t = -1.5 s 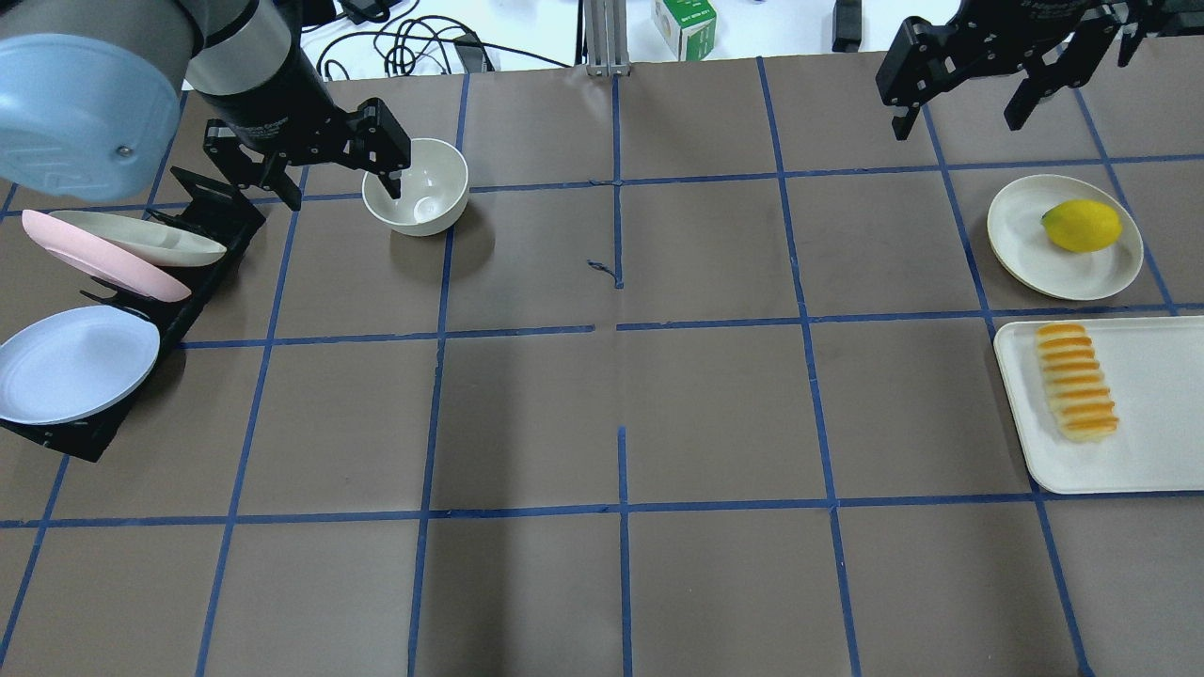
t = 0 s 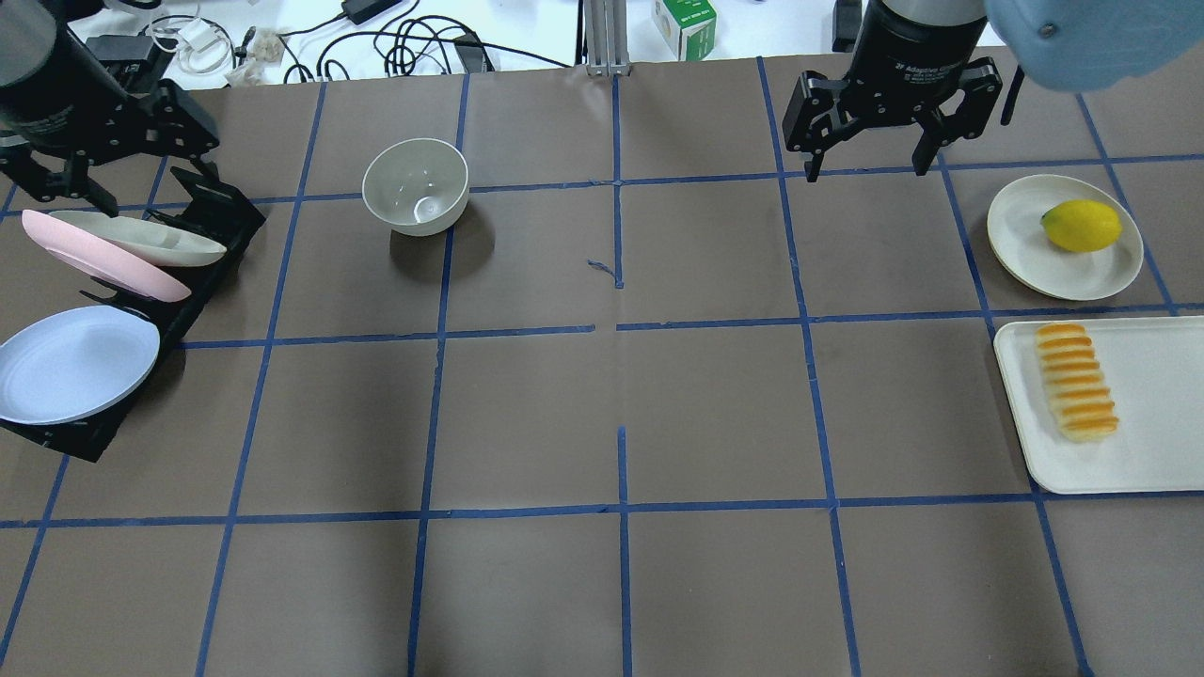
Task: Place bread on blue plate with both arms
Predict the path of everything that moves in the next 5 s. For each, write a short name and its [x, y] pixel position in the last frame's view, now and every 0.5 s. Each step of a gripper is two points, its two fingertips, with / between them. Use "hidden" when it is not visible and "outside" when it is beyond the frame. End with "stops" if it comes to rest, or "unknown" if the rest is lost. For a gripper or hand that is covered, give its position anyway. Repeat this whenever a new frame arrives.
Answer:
blue plate: [73, 363] [73, 363] [73, 363] [73, 363] [71, 363] [69, 363] [62, 363] [63, 361] [54, 357] [63, 339] [104, 309]
ridged golden bread: [1076, 380] [1076, 380] [1076, 380] [1076, 380] [1076, 380] [1076, 380] [1076, 380] [1076, 380] [1084, 382] [1099, 367] [1115, 333]
robot's left gripper: [120, 213]/[212, 183] outside/[59, 251] outside outside outside outside outside outside outside outside outside
robot's right gripper: [812, 175]/[911, 170] [814, 171]/[913, 166] [826, 170]/[926, 163] [830, 168]/[931, 162] [928, 193]/[1019, 188] [1034, 280]/[1112, 275] [1035, 351]/[1107, 347] [1032, 371]/[1101, 366] [1048, 378]/[1092, 371] [1087, 365]/[1098, 363] [1105, 333]/[1115, 331]

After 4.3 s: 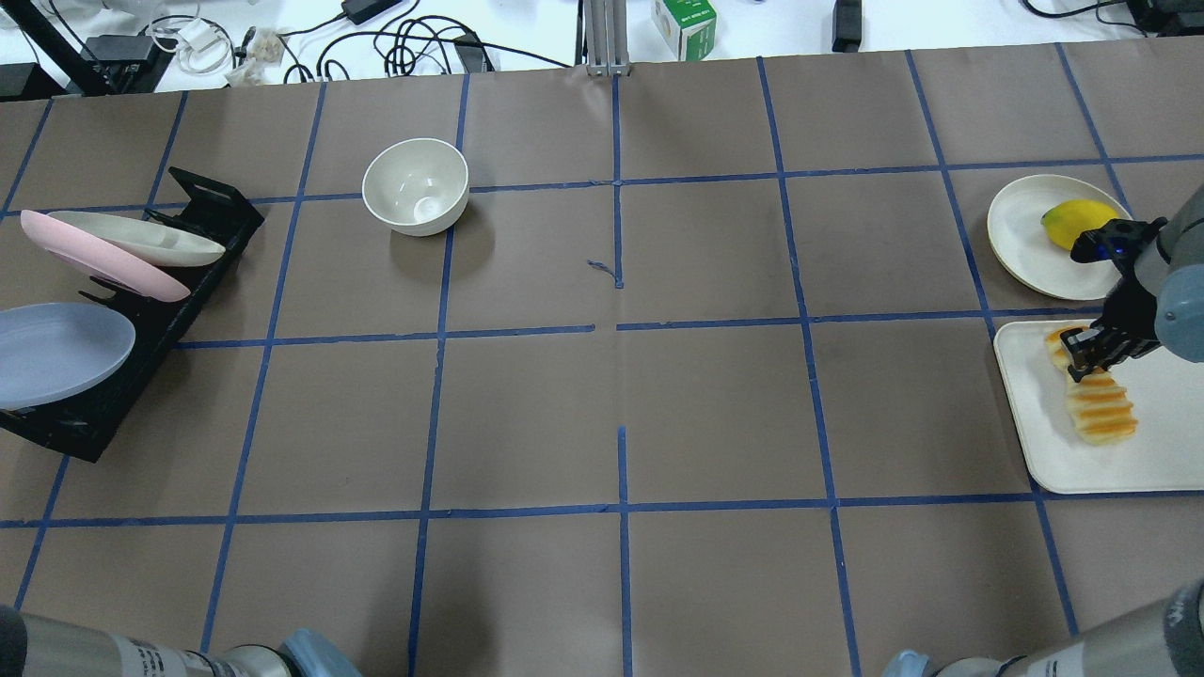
blue plate: [43, 354] [84, 324] [125, 294] [323, 269] [504, 269] [572, 302] [598, 320] [604, 324] [610, 329] stops
ridged golden bread: [1091, 384] [1107, 349] [1124, 315] [1062, 273] [966, 252] [873, 266] [797, 287] [723, 312] [650, 337] [613, 351] [641, 331]
robot's left gripper: outside outside outside [246, 259]/[246, 259] [429, 276]/[429, 276] [500, 316]/[500, 316] [541, 337]/[541, 337] [535, 326]/[547, 323] [479, 278]/[540, 264] [381, 265]/[467, 258] [344, 253]/[437, 249]
robot's right gripper: [1072, 376]/[1091, 373] [1096, 349]/[1106, 347] [1111, 306]/[1119, 304] [1069, 253]/[1078, 252] [958, 235]/[967, 235] [860, 251]/[869, 251] [783, 260]/[791, 261] [702, 280]/[710, 281] [626, 312]/[633, 313] [598, 335]/[631, 341] [619, 269]/[686, 282]

